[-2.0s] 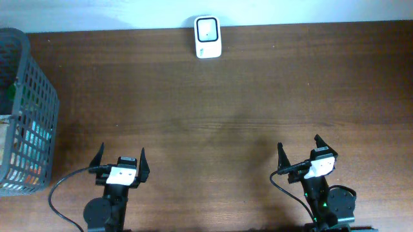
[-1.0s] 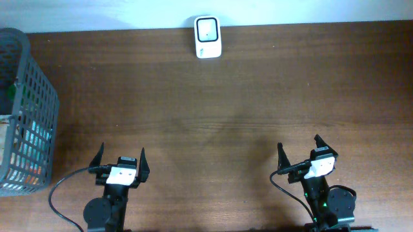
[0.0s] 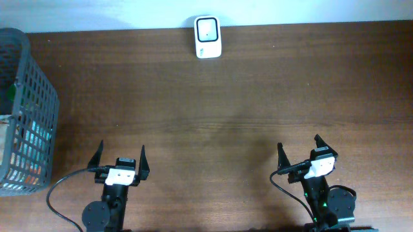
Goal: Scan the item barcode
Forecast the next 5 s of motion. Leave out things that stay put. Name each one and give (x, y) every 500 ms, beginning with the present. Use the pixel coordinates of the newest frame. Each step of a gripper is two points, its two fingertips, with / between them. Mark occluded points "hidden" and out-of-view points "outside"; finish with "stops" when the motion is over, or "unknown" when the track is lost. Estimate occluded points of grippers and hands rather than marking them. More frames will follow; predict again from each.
teal wipes packet: (28, 148) (28, 148) hidden (28, 148) (28, 148) (28, 148) (28, 148) (28, 148) (26, 145) (19, 124) (7, 82)
robot's left gripper: (104, 142)/(141, 147) (88, 112)/(132, 119) (112, 77)/(147, 87) outside/(1, 51) outside (6, 137)/(24, 120) (18, 140)/(33, 127) (22, 145)/(34, 134) (28, 137)/(28, 137) outside outside

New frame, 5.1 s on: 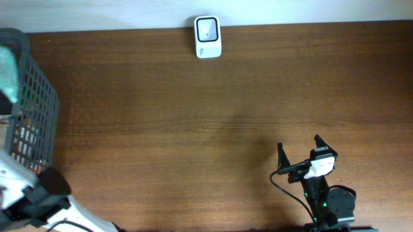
teal wipes packet: (5, 74) (125, 70) (197, 119) (202, 121) (212, 122) stops
robot's left gripper: outside (129, 60)/(129, 60) (195, 105)/(195, 105) (194, 109)/(219, 110) (144, 56)/(181, 52) outside outside outside/(8, 137) (2, 156)/(28, 145) (19, 153)/(24, 151) (3, 141)/(7, 139)

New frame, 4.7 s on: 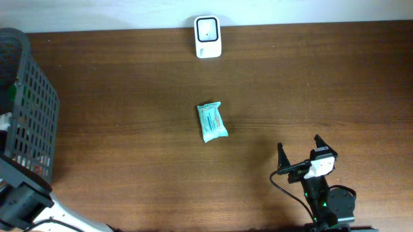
white tube with gold cap: hidden hidden (41, 46) (128, 75) (166, 97) (185, 115) (193, 122) stops
robot's left gripper: (19, 152)/(23, 150) outside (18, 43)/(22, 42) (139, 72)/(142, 72) (183, 113)/(185, 113) (180, 124)/(206, 120) (134, 55)/(169, 51) outside outside outside/(13, 79) outside/(25, 78)

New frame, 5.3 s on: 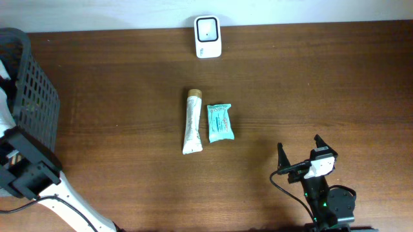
jar with green lid: hidden hidden hidden hidden hidden hidden (190, 89) (221, 98) (253, 108) (256, 107) (256, 106)
robot's left gripper: (4, 102)/(32, 85) (10, 99)/(27, 89) (8, 97)/(26, 87) outside (36, 42)/(62, 36) (145, 70)/(163, 71) (188, 73)/(205, 78) (245, 92)/(260, 101) (245, 97)/(270, 111) (200, 41)/(232, 51) (3, 49)/(41, 29)

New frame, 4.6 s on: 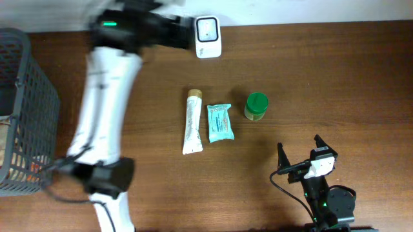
beige and brown food pouch: (9, 146) (9, 146) (9, 146) hidden hidden hidden hidden hidden (68, 40) (89, 59) (125, 91)
robot's left gripper: (159, 27)/(194, 33) outside outside outside/(2, 128) outside/(16, 139) outside/(7, 144) outside outside (11, 43)/(12, 43) (145, 85)/(146, 85) (161, 111)/(162, 111)

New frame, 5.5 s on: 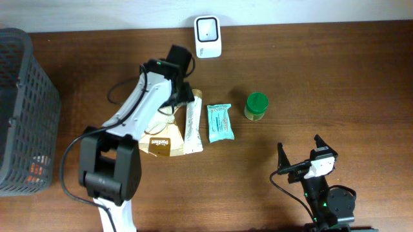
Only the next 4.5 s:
small orange and white pack: (37, 168) (37, 168) (37, 168) (37, 168) (37, 169) (36, 170) hidden (156, 69) (177, 79) (202, 92)
robot's left gripper: (153, 106)/(182, 98) (19, 56)/(57, 30) outside (4, 166)/(15, 145) (27, 178)/(37, 159) (29, 167)/(29, 167) outside (130, 45)/(130, 45) (221, 89)/(221, 89) (220, 87)/(220, 87)
robot's right gripper: (279, 144)/(312, 138) (279, 144)/(312, 138) (279, 144)/(312, 138) (279, 144)/(312, 138) (279, 144)/(312, 138) (279, 144)/(312, 138) (279, 144)/(312, 138) (279, 144)/(312, 138) (279, 144)/(312, 138) (272, 146)/(304, 134)

